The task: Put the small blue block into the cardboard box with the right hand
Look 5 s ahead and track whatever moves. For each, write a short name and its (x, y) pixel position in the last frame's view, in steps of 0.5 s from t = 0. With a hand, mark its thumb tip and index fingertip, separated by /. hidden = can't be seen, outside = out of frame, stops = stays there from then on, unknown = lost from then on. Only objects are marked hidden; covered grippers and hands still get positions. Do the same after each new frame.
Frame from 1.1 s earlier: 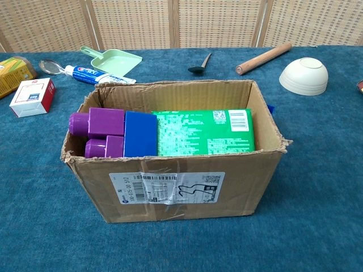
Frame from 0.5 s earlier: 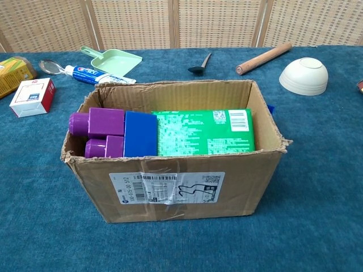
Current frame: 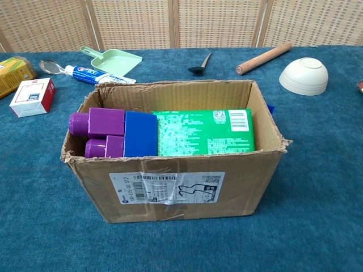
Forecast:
small blue block: (257, 114) (257, 114) (257, 114) (257, 114) (257, 114) (257, 114) (257, 114) (257, 114) (259, 114) (268, 107) (287, 85)
five-fingered robot hand: outside (361, 101)/(333, 46) (355, 108)/(291, 65) (338, 112)/(271, 84) (329, 118)/(261, 100) (316, 116)/(249, 102) (301, 113)/(235, 101) (294, 116)/(229, 104) (282, 121)/(245, 111) (281, 115)/(255, 108) (305, 87)/(265, 87)

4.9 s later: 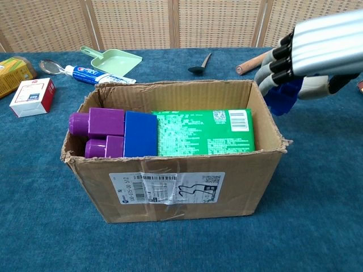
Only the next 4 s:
small blue block: (280, 92) (312, 57) (309, 59) (263, 64) (225, 91) (217, 92) stops
five-fingered robot hand: (297, 94)/(259, 94) (337, 59)/(290, 59) (341, 59)/(288, 59) (296, 62)/(241, 64) (256, 89)/(199, 95) (261, 97)/(164, 83) (278, 75)/(173, 55) (316, 23)/(218, 0) outside

